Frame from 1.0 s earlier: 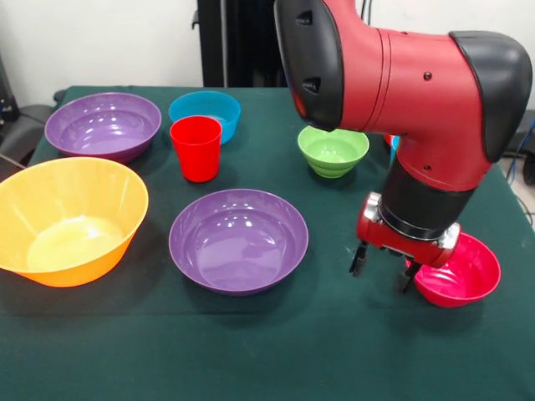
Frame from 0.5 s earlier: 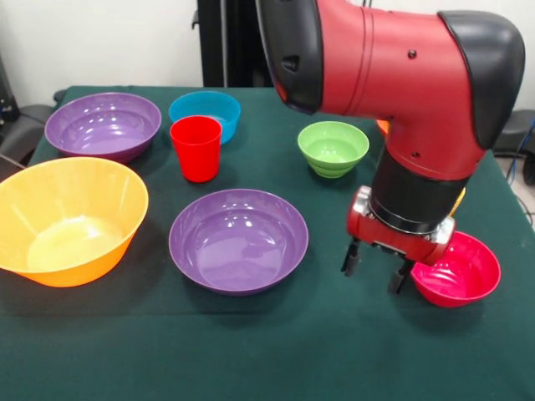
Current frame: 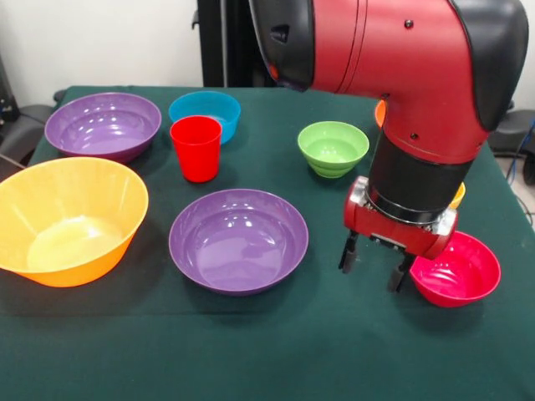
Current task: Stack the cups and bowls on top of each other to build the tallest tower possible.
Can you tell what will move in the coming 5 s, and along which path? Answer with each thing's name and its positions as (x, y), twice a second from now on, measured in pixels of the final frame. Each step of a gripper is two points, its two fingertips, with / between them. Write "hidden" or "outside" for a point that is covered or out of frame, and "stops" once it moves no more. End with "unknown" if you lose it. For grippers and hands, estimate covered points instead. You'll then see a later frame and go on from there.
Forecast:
gripper: (388, 291)/(353, 276) (389, 289)/(353, 274) (391, 291)/(355, 277) (417, 301)/(380, 287) (466, 302)/(429, 291) (509, 289)/(471, 279) (500, 285)/(460, 273) (467, 276)/(426, 263) (371, 271)/(334, 255) (300, 269)/(267, 252) (300, 271)/(267, 255)

